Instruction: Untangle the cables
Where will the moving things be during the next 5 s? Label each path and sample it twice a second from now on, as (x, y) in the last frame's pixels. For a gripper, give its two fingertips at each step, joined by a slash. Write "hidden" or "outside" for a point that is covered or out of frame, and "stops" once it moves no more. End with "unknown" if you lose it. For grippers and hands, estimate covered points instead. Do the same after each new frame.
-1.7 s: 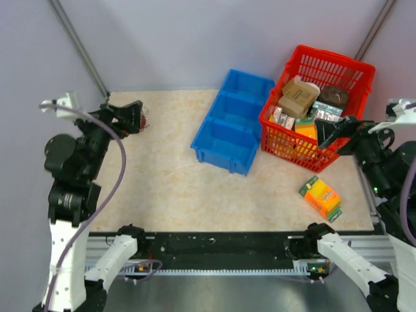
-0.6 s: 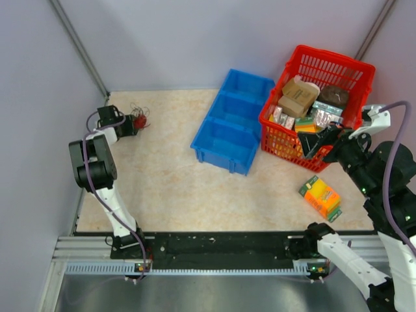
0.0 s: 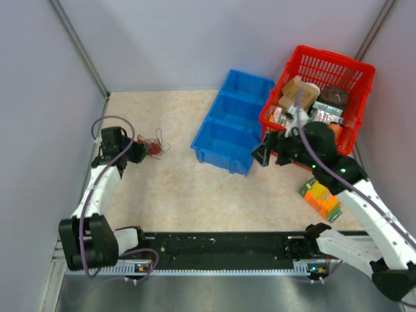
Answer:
tangled red cable bundle: (153, 147) (167, 165) (180, 183) (189, 190) (199, 193) (200, 190) (194, 186) (179, 183) (163, 179) (157, 181) (157, 181)
thin black cable: (157, 143) (169, 162) (182, 181) (193, 187) (203, 189) (213, 177) (228, 159) (259, 147) (270, 160) (226, 166) (217, 168)
thin black cable: (156, 142) (166, 159) (177, 175) (186, 183) (195, 187) (198, 182) (195, 177) (183, 174) (171, 170) (168, 171) hidden
thin red cable: (153, 147) (167, 165) (180, 183) (189, 190) (199, 193) (200, 190) (194, 186) (179, 183) (163, 179) (157, 181) (157, 181)
robot's left gripper: (150, 147)/(150, 147) (176, 187)/(176, 187) (181, 191)/(181, 191) (177, 193)/(189, 181) (187, 190)/(196, 179) (196, 186)/(196, 186) (184, 183)/(184, 183) (166, 180)/(166, 180) (153, 171)/(162, 164) (183, 154)/(192, 172) (212, 146)/(226, 171)
robot's right gripper: (251, 153)/(271, 148) (198, 180)/(210, 175) (195, 182)/(200, 181) (202, 181)/(202, 181) (212, 183)/(212, 183) (216, 149)/(216, 149) (284, 108)/(284, 108) (331, 92)/(331, 92) (305, 102)/(305, 102) (237, 127)/(237, 127) (228, 130)/(228, 130)

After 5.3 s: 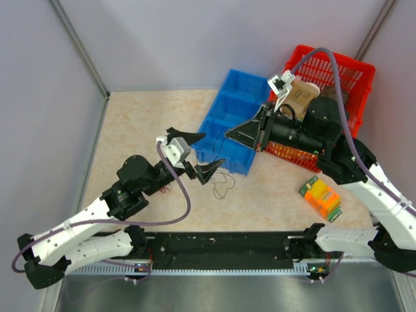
thin black cable: (218, 166) (213, 181) (197, 178) (195, 157) (194, 132) (194, 107) (203, 116) (215, 132) (221, 143) stops
robot's left gripper: (206, 135)/(224, 158) (224, 154)/(224, 154) (201, 146)/(201, 146) (201, 145)/(201, 145) (200, 143)/(200, 143) (151, 150)/(162, 144) (144, 159)/(156, 153) (147, 160)/(160, 154) (151, 161)/(165, 155) (154, 162)/(169, 156) (156, 167)/(176, 157)
robot's right gripper: (225, 133)/(225, 133) (222, 139)/(224, 137) (216, 176)/(227, 159) (192, 172)/(197, 157) (192, 164)/(192, 164) (201, 109)/(201, 109) (219, 88)/(219, 88) (233, 111)/(233, 111) (229, 127)/(229, 127) (217, 148)/(217, 148) (212, 143)/(220, 139)

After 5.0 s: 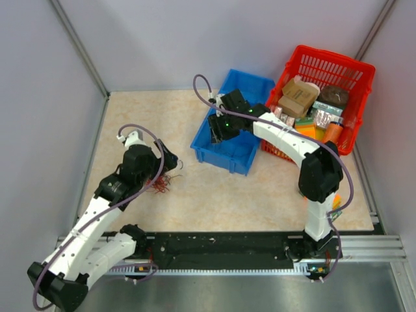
tangled red cable bundle: (157, 181) (157, 181) (163, 180) (172, 166) (181, 153) (182, 156) (169, 167) (165, 183) (166, 181) (169, 178) (169, 178)
thin black cable: (168, 171) (168, 171) (172, 167) (184, 159) (194, 151) (193, 153) (205, 151) (273, 156) (277, 138) (252, 113) (242, 121)
thin red cable: (157, 181) (157, 181) (163, 180) (172, 166) (181, 153) (182, 156) (169, 167) (165, 183) (166, 181) (169, 178) (169, 178)
robot's left gripper: (156, 167)/(176, 157) (144, 179)/(159, 162) (164, 183)/(164, 183) (175, 168)/(175, 168) (176, 160)/(176, 160) (177, 162)/(177, 162) (163, 169)/(163, 169) (160, 186)/(160, 186) (162, 183)/(162, 183) (165, 181)/(165, 180) (166, 180)/(166, 180)
robot's right gripper: (211, 143)/(220, 139) (203, 148)/(216, 142) (200, 183)/(211, 175) (198, 180)/(209, 170) (202, 169)/(212, 157) (200, 158)/(201, 158) (248, 145)/(248, 145) (289, 120)/(289, 120) (274, 109)/(274, 109) (258, 101)/(258, 101) (268, 56)/(268, 56)

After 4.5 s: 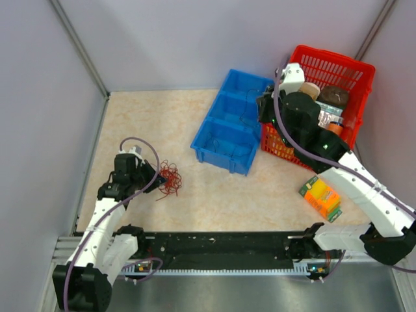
tangled red cable bundle: (169, 178) (169, 178) (169, 178) (170, 178) (173, 178) (176, 179) (189, 179) (192, 183) (194, 197) (195, 199) (195, 200)
thin black cable: (250, 111) (241, 122) (232, 132) (223, 141) (223, 143) (224, 146) stops
thin red cable: (169, 178) (169, 178) (169, 178) (170, 178) (173, 178) (176, 179) (189, 179) (192, 183) (194, 197) (195, 199) (195, 200)
robot's left gripper: (165, 180)/(165, 180) (166, 180)/(166, 180) (165, 180)/(166, 180) (166, 180)/(166, 180) (169, 181)/(169, 181) (171, 181)/(171, 181) (184, 181)/(184, 181) (187, 185)/(187, 185) (185, 186)/(189, 184) (178, 183)/(184, 180) (191, 199)/(192, 199)
robot's right gripper: (257, 98)/(257, 98) (267, 56)/(267, 56) (236, 94)/(236, 94) (225, 124)/(225, 124) (233, 145)/(233, 145) (222, 147)/(232, 143) (201, 179)/(211, 169) (199, 175)/(203, 172) (198, 177)/(205, 172) (196, 183)/(204, 178) (195, 199)/(198, 196)

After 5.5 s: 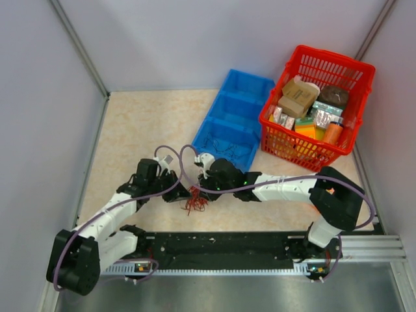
tangled red cable bundle: (196, 200) (207, 196) (207, 193) (203, 191) (193, 188) stops
thin black cable: (221, 146) (221, 146) (221, 146) (221, 146) (221, 146) (221, 146) (221, 146) (221, 146) (221, 146) (221, 147) (219, 155)
thin black cable: (224, 147) (224, 147) (224, 147) (224, 147) (224, 147) (224, 147) (224, 147) (224, 147) (224, 147) (223, 147) (221, 156)
thin red cable: (196, 200) (207, 191) (204, 178) (208, 133) (219, 149) (237, 162) (234, 179) (237, 191) (239, 195) (237, 195) (243, 208)
robot's left gripper: (192, 196)/(192, 196) (191, 196)/(198, 192) (201, 199)/(205, 196) (192, 187)/(193, 187) (175, 173)/(185, 171) (187, 172)/(194, 173) (191, 180)/(199, 179) (192, 183)/(200, 181) stops
robot's right gripper: (199, 195)/(200, 194) (204, 174)/(204, 174) (195, 151)/(195, 151) (238, 127)/(238, 127) (232, 140)/(232, 140) (246, 140)/(246, 140) (243, 190)/(243, 190) (246, 190)/(247, 189) (239, 183)/(255, 179) (244, 177)/(244, 176) (246, 181)/(246, 181)

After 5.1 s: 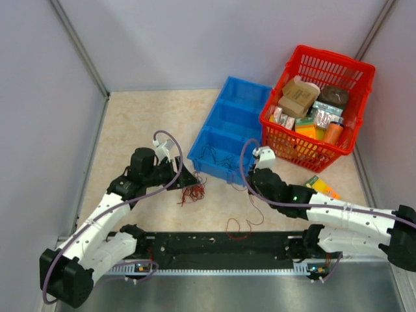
tangled red cable bundle: (193, 188) (193, 188) (193, 188) (193, 188) (193, 188) (193, 188) (193, 188) (186, 185) (181, 171) (177, 160) (176, 166)
thin red cable: (244, 211) (242, 134) (244, 92) (238, 104) hidden hidden (228, 125) stops
robot's left gripper: (190, 183)/(199, 181) (189, 183)/(198, 181) (187, 184)/(196, 183) (184, 185)/(194, 184) (178, 190)/(190, 186) (177, 190)/(189, 186) (184, 189)/(187, 188) (181, 183)/(181, 183) (179, 170)/(179, 170) (165, 153)/(165, 153) (171, 158)/(171, 158)
robot's right gripper: (247, 177)/(247, 177) (242, 110)/(242, 110) (247, 47)/(247, 47) (238, 91)/(238, 91) (239, 115)/(242, 114) (219, 138)/(230, 133) (200, 193)/(209, 187) (187, 191)/(199, 185) (185, 184)/(185, 184) (204, 195)/(207, 193) (178, 168)/(187, 160)

